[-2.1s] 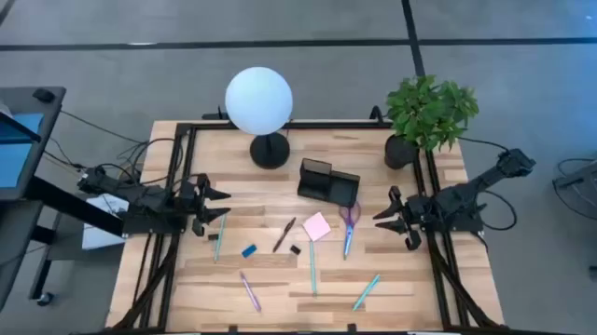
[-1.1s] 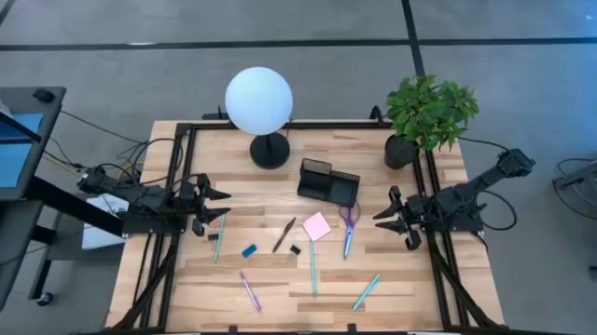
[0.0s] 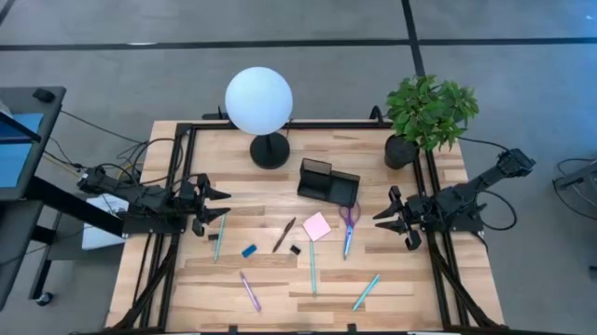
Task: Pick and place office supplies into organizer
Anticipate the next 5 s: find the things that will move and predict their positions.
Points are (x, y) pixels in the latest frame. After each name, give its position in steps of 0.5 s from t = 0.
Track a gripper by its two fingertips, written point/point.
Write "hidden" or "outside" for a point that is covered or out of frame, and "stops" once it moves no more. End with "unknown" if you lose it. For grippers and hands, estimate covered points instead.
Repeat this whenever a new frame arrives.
robot's left gripper: (231, 197)/(230, 209) (231, 197)/(230, 209) (231, 197)/(230, 209) (231, 198)/(230, 209) (233, 199)/(233, 209) (238, 208)/(238, 219) (242, 207)/(242, 219) (235, 183)/(239, 191) (245, 199)/(246, 208) (265, 208)/(265, 221) (271, 234)/(275, 245)
robot's right gripper: (374, 225)/(372, 219) (374, 225)/(372, 219) (374, 225)/(372, 219) (374, 225)/(372, 219) (372, 218)/(371, 212) (373, 211)/(372, 206) (372, 210)/(371, 205) (371, 207)/(370, 199) (365, 196)/(367, 183) (366, 185)/(369, 174) (362, 195)/(364, 184)

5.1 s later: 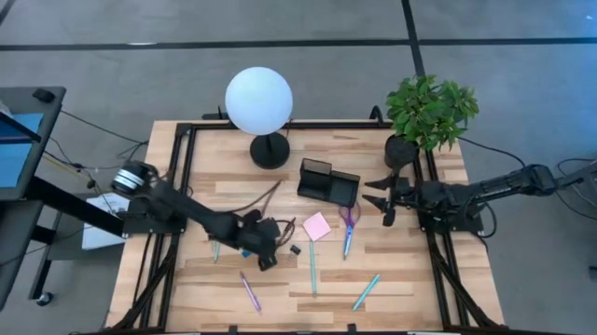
dark brown pen: (285, 234) (285, 234) (281, 232) hidden hidden (287, 207) (287, 207) (287, 207) (287, 207) (285, 206) (279, 204)
robot's left gripper: (273, 236)/(277, 247) (276, 233)/(280, 244) (270, 233)/(273, 238) (274, 224)/(275, 224) (287, 174)/(287, 174) (283, 182)/(283, 182) (290, 185)/(290, 185) (285, 185)/(286, 186) (284, 186)/(287, 189) (285, 191)/(290, 195) (279, 191)/(282, 195)

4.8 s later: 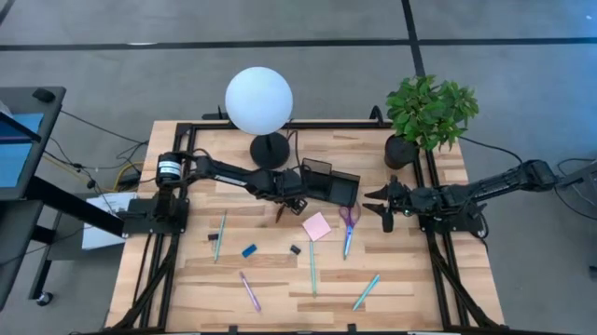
dark brown pen: (284, 206) (275, 202) hidden (307, 159) (305, 148) (305, 148) (309, 158) (312, 164) (315, 170) stops
purple-handled scissors: (349, 228) (349, 228) (349, 228) (349, 228) (349, 228) (349, 228) (349, 228) (349, 228) (349, 228) (350, 233) (353, 244)
robot's left gripper: (284, 191)/(289, 195) (280, 195)/(281, 196) (290, 175)/(290, 176) (328, 149)/(328, 150) (331, 151)/(332, 152) (326, 154)/(329, 159) (334, 164)/(337, 171) (309, 197)/(311, 205) (310, 201)/(312, 208) stops
robot's right gripper: (362, 204)/(364, 196) (362, 204)/(364, 196) (362, 204)/(364, 196) (362, 204)/(364, 196) (362, 204)/(364, 196) (362, 204)/(364, 196) (362, 204)/(364, 196) (364, 220)/(365, 212) (358, 220)/(359, 211) (347, 224)/(349, 216) (350, 242)/(351, 234)

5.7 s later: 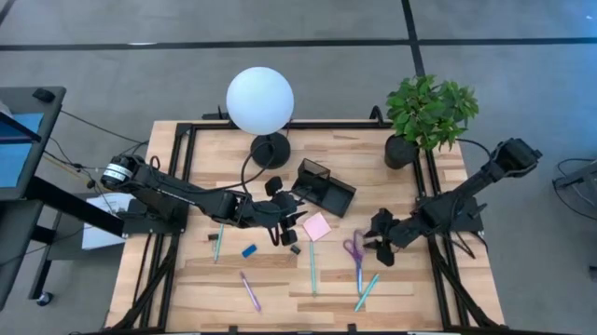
purple-handled scissors: (357, 260) (357, 260) (360, 259) (362, 259) (350, 219) (342, 173) (329, 154) (318, 152) (312, 159) (308, 163) (306, 164)
turquoise pen: (367, 292) (367, 292) (387, 291) (407, 290) (412, 291) stops
robot's left gripper: (305, 204)/(307, 211) (305, 204)/(307, 211) (305, 204)/(307, 211) (303, 199)/(305, 206) (299, 191)/(303, 197) (291, 176)/(296, 183) (291, 176)/(295, 183) (289, 178)/(293, 184) (290, 181)/(294, 187) stops
robot's right gripper: (363, 245)/(364, 237) (362, 235)/(366, 227) (360, 238)/(362, 231) (357, 228)/(357, 227) (349, 190)/(349, 190) (352, 148)/(352, 147) (341, 132)/(341, 132) (324, 136)/(325, 136) (316, 144)/(321, 140) (313, 149)/(323, 141) (319, 165)/(330, 157)

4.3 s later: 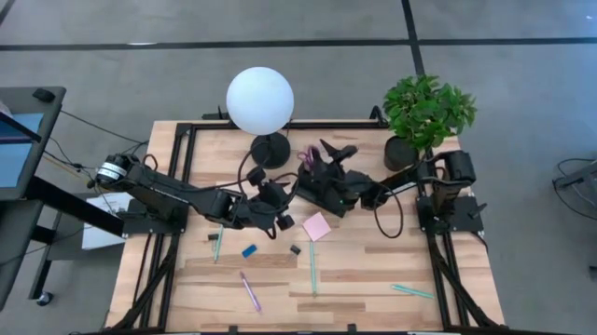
turquoise pen: (412, 291) (412, 291) (412, 291) (412, 291) hidden (412, 291) (414, 292) (415, 292) (414, 292) (414, 293) (401, 279)
robot's left gripper: (291, 183)/(295, 190) (291, 184)/(294, 191) (289, 196)/(292, 203) (291, 205)/(294, 211) (296, 205)/(299, 211) (296, 205)/(300, 211) (296, 204)/(299, 210) stops
robot's right gripper: (313, 146)/(321, 139) (312, 157)/(323, 148) (330, 195)/(342, 185) (354, 246)/(363, 231) (365, 283)/(366, 266) (332, 273)/(334, 261) (372, 290)/(376, 281) (389, 284)/(393, 277) (400, 293)/(404, 286) (399, 284)/(402, 279) (384, 268)/(384, 267)

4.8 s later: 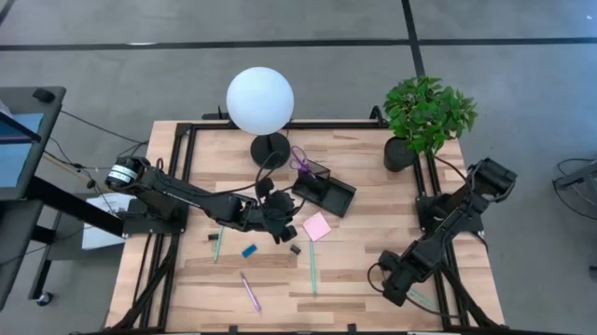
turquoise pen: (413, 293) (382, 258) (364, 193) (345, 184) (327, 176) (312, 169) stops
robot's left gripper: (295, 200)/(298, 206) (293, 194)/(297, 200) (291, 187)/(295, 193) (289, 182)/(293, 188) (284, 180)/(288, 186) (284, 180)/(289, 186) (287, 190)/(291, 196) (292, 232)/(292, 239) (310, 265)/(306, 271) (316, 283)/(311, 288) (315, 296)/(308, 300)
robot's right gripper: (395, 277)/(396, 275) (354, 228)/(354, 228) (356, 163)/(356, 163) (324, 147)/(324, 147) (310, 150)/(311, 149) (304, 162)/(307, 159) (304, 161)/(309, 157) (320, 217)/(322, 211) (324, 228)/(326, 222) (339, 229)/(340, 222) (341, 241)/(341, 234)

